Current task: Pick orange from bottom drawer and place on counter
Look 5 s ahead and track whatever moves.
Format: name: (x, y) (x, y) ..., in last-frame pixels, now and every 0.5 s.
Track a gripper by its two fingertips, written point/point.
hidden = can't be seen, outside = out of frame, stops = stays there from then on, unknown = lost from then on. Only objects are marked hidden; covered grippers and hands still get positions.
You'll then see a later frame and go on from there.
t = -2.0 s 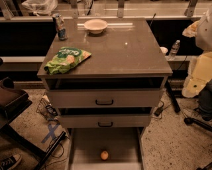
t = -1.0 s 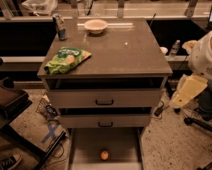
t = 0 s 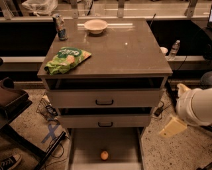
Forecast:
white gripper with yellow fingers: (160, 135)/(178, 85) (155, 136)/(171, 89) (145, 142)/(161, 101) (134, 148)/(150, 111) (129, 150)/(143, 117) (127, 151)/(142, 119) (124, 154)/(140, 123) (121, 159)/(135, 131) (120, 162)/(132, 136) (116, 164)/(127, 138) (112, 164)/(121, 138)

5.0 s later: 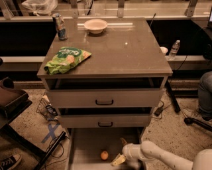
orange: (104, 155) (104, 155) (104, 155) (104, 155) (104, 156) (104, 157) (103, 157) (104, 154) (108, 151) (114, 147) (120, 143)
white gripper with yellow fingers: (112, 164)/(121, 138) (108, 165)/(117, 139) (106, 166)/(115, 140) (104, 168)/(112, 142) (102, 165)/(107, 147) (100, 161)/(104, 151) (100, 162)/(103, 151) (101, 159)/(104, 149) (105, 155)/(108, 145) (110, 152)/(113, 141) (116, 148)/(119, 137)

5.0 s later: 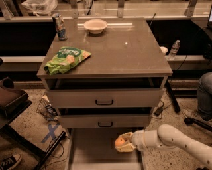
orange: (120, 143) (120, 136) (121, 130) (120, 119) (118, 107) (120, 100) (120, 95) (122, 75) (123, 54) (123, 42) (123, 44)
white gripper with yellow fingers: (116, 148)/(119, 137) (116, 142)/(119, 130) (116, 135)/(119, 124) (113, 124)/(118, 112) (111, 113)/(118, 100) (112, 104)/(121, 92) (112, 100)/(120, 88) (114, 79)/(124, 68) (116, 58)/(125, 49) (117, 45)/(125, 38) (116, 47)/(125, 40)

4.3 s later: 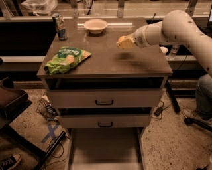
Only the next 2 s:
orange: (123, 41) (123, 43) (123, 46) stops
white gripper with yellow fingers: (117, 44)/(125, 37) (116, 47)/(125, 39) (116, 49)/(125, 42) (116, 51)/(125, 44) (116, 51)/(125, 44)

